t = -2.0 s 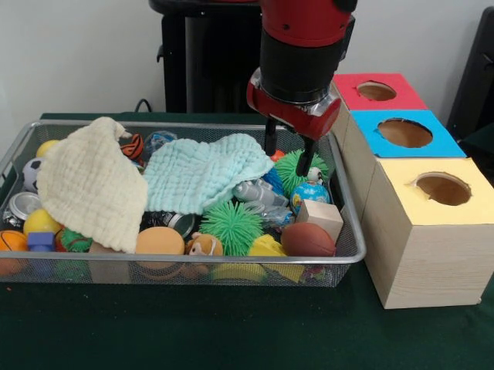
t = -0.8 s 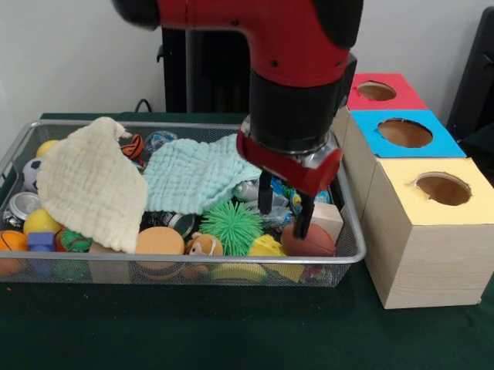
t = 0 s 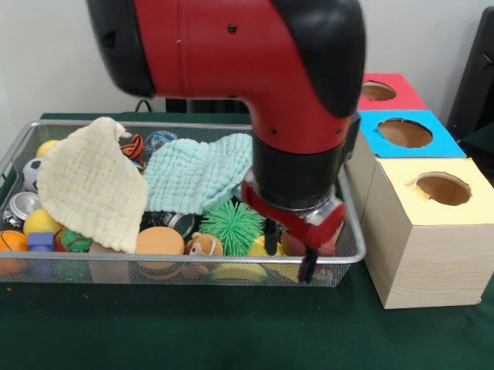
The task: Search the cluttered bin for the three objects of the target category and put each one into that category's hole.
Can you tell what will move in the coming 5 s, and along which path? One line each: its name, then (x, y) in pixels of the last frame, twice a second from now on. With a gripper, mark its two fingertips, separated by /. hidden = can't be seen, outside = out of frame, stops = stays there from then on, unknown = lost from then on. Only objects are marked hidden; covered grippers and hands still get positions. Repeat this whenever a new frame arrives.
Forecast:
brown toy football: (308, 242) (308, 242) (308, 242) (308, 242) (308, 242) (307, 243) (306, 247) (304, 246) (300, 244) stops
gripper: (293, 275)/(265, 256) (350, 256)/(317, 238) (347, 247)/(314, 229) (325, 247)/(295, 229) (324, 239)/(296, 222) (335, 245)/(307, 230) (335, 256)/(307, 241) (331, 255)/(304, 239) (299, 247)/(296, 245) (281, 243)/(281, 243) (294, 240)/(294, 240)

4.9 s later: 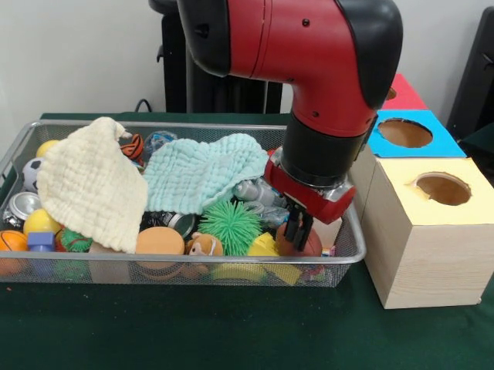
brown toy football: (299, 242) (302, 242) (303, 242) (303, 242) (303, 242) (320, 243) (312, 243) stops
gripper: (289, 241)/(289, 241) (318, 231)/(318, 231) (302, 221)/(302, 221) (248, 235)/(248, 235) (252, 244)/(252, 244) (289, 248)/(289, 248) (297, 248)/(297, 248) (305, 230)/(305, 230) (339, 203)/(339, 203) (330, 183)/(330, 183) (286, 171)/(286, 171)

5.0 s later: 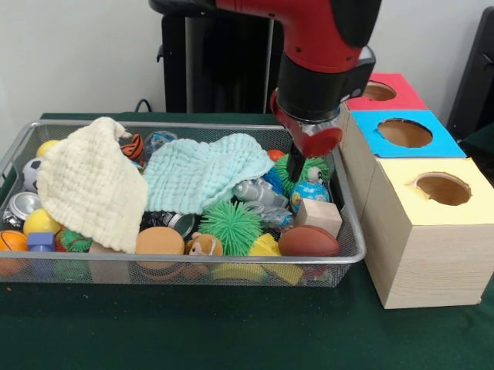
gripper: (288, 172)/(288, 172) (283, 170)/(283, 170) (273, 182)/(273, 182) (265, 210)/(265, 210) (267, 226)/(267, 226) (296, 220)/(296, 220) (325, 227)/(312, 202) (328, 228)/(315, 203) (303, 251)/(293, 226) (301, 256)/(291, 231) (334, 254)/(324, 229)

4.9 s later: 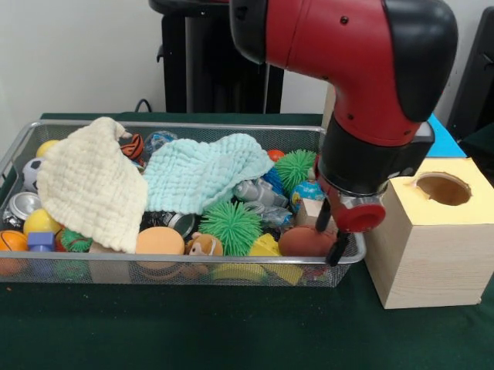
brown toy football: (309, 243) (309, 243) (309, 243) (304, 239) (301, 240) (297, 240) (288, 239) (267, 233) (247, 225) (252, 227) (250, 222)
gripper: (321, 255)/(311, 230) (348, 251)/(337, 227) (331, 242)/(322, 219) (308, 220)/(302, 198) (316, 232)/(309, 210) (319, 239)/(312, 217) (315, 240)/(308, 218) (280, 235)/(277, 213) (261, 232)/(259, 210) (267, 234)/(265, 212) (266, 228)/(263, 206)

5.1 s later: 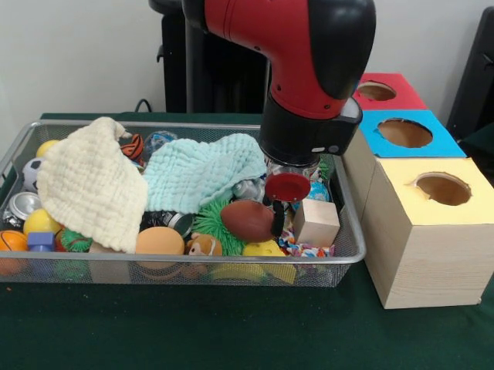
brown toy football: (249, 221) (259, 232) (260, 233) (255, 235) (252, 238) (252, 240) (251, 243) (249, 246) stops
gripper: (265, 225)/(263, 204) (261, 216)/(259, 195) (253, 202)/(253, 202) (242, 202)/(242, 202) (242, 214)/(240, 193) (243, 217)/(241, 195) (245, 221)/(243, 199) (264, 214)/(261, 190) (268, 252)/(263, 226) (252, 276)/(248, 250) (245, 271)/(241, 245)

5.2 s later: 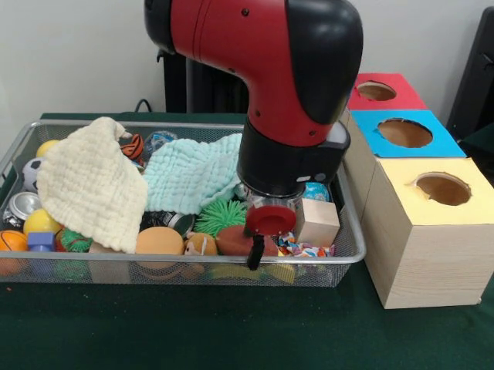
brown toy football: (247, 245) (247, 247) (247, 247) (247, 247) (247, 247) (246, 248) (242, 251) stops
gripper: (247, 260)/(244, 235) (261, 237)/(258, 213) (262, 242)/(258, 219) (255, 247)/(251, 224) (252, 247)/(248, 224) (251, 248)/(247, 225) (232, 241)/(232, 241) (220, 241)/(220, 241) (228, 236)/(228, 236) (246, 219)/(246, 219) (264, 206)/(264, 206)

